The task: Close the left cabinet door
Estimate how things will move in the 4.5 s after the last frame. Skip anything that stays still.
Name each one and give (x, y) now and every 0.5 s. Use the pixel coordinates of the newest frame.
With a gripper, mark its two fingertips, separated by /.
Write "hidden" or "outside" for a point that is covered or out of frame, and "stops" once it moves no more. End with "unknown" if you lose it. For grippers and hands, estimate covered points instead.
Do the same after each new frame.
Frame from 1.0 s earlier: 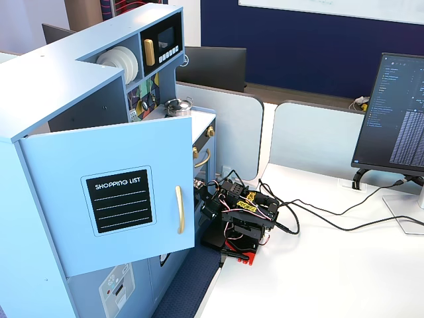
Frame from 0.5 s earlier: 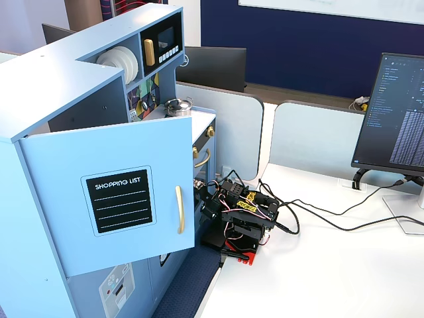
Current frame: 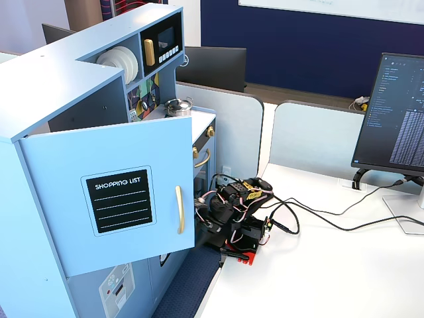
blue cabinet door with shopping list: (116, 193) (116, 193) (115, 192) (110, 185) (101, 179) (91, 174) (85, 172) stops
black robot gripper: (186, 241)/(193, 248) (206, 270)/(216, 275) (190, 276)/(200, 282) (164, 255)/(171, 262) (148, 231)/(153, 238) (144, 217)/(149, 223) (149, 210)/(153, 215) (168, 214)/(171, 218) (187, 217)/(190, 221) (198, 219)/(201, 223)

